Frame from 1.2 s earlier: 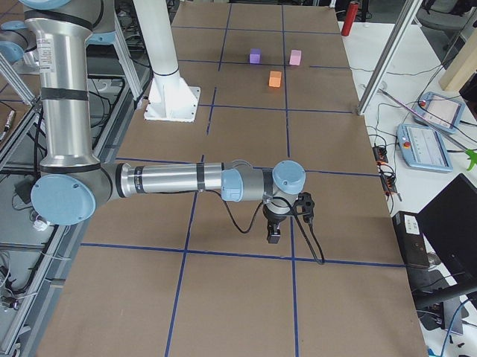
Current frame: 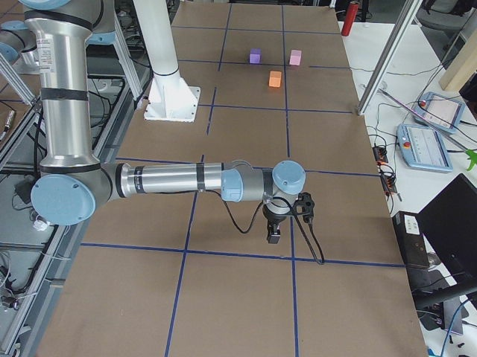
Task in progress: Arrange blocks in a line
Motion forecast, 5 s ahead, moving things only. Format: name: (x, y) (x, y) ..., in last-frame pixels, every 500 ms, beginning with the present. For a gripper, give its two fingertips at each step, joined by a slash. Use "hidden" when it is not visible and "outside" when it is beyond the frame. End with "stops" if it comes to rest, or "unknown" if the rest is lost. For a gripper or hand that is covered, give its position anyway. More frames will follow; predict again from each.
orange block: (275, 79) (275, 79) (275, 79) (275, 79) (276, 76) (277, 73) (277, 69) (277, 59) stops
right gripper: outside outside outside (283, 67)/(283, 60) (281, 70)/(281, 63) (279, 72)/(279, 66) (278, 72)/(278, 66) (277, 62)/(277, 56) (280, 48)/(280, 43) (285, 33)/(285, 28) (289, 21)/(289, 16)

